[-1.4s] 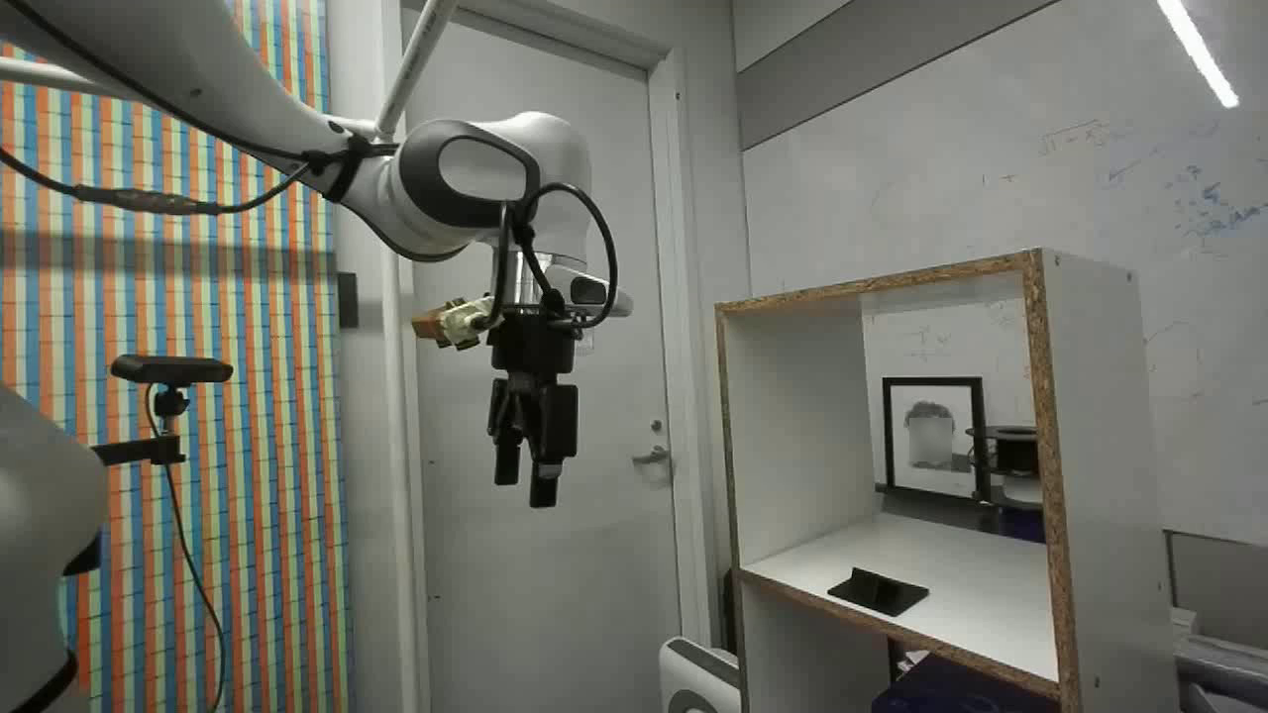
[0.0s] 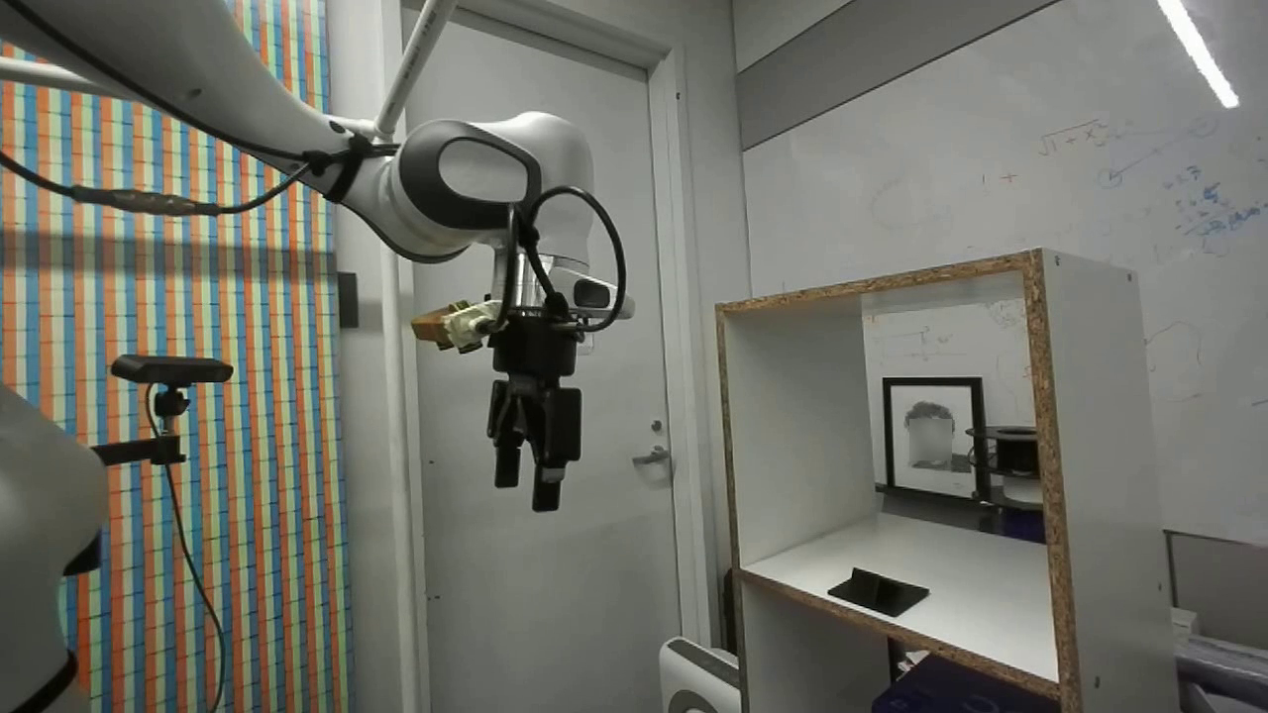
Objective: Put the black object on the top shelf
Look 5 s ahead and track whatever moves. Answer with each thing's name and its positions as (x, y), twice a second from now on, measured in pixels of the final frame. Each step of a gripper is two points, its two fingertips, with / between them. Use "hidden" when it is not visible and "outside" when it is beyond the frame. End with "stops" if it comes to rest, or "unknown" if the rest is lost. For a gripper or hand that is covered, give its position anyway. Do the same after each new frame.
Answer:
black phone stand: (878, 590) (878, 590) (878, 590) (878, 590) (878, 590) (878, 590) (880, 590) (869, 568) (827, 503) (784, 437) (785, 362)
black two-finger robot gripper: (505, 483)/(545, 507) (568, 501)/(633, 517) (674, 529)/(765, 547) (751, 559)/(849, 582) (807, 568)/(905, 597) (837, 566)/(918, 594) (861, 573)/(910, 592) (864, 561)/(884, 570) (822, 496)/(843, 504) (780, 431)/(801, 438) (781, 356)/(803, 361)

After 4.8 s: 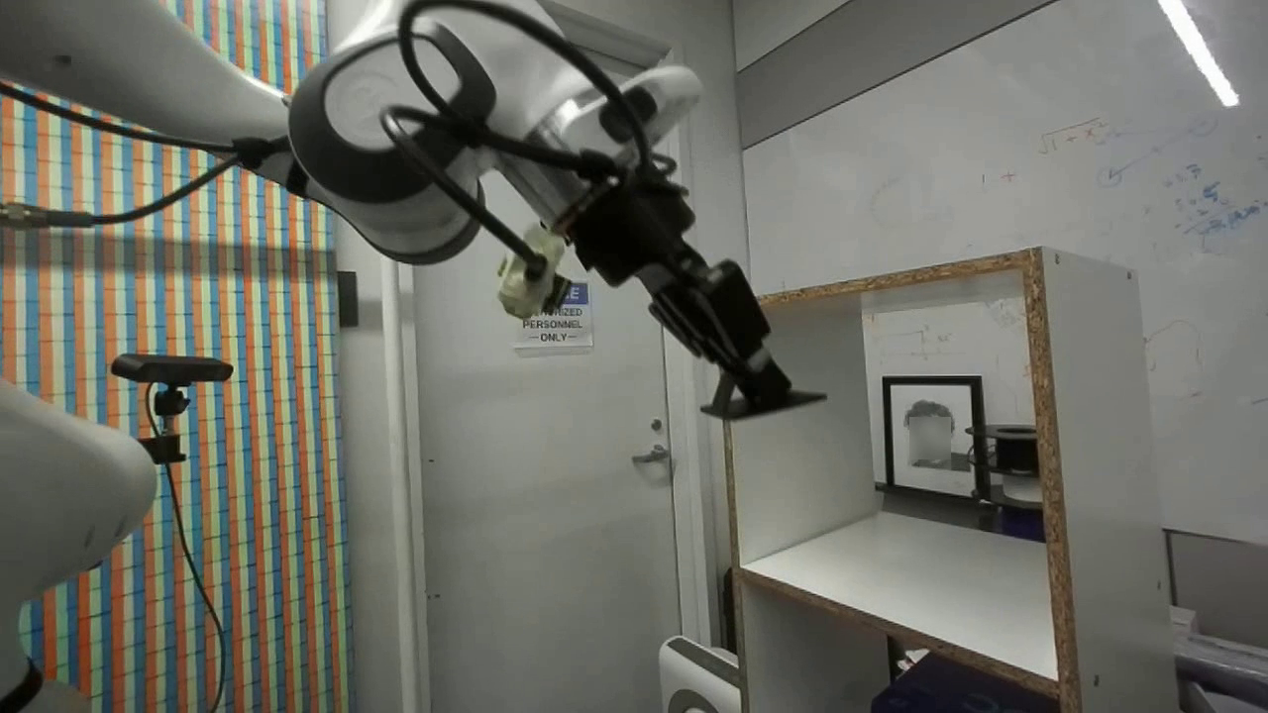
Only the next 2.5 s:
black phone stand: (759, 398) (825, 308) (891, 218) (904, 224) (910, 246) (915, 265)
black two-finger robot gripper: (755, 392)/(777, 398) (820, 302)/(843, 306) (885, 212)/(908, 214) (847, 232)/(876, 232) (793, 269)/(828, 267) (743, 303)/(783, 299)

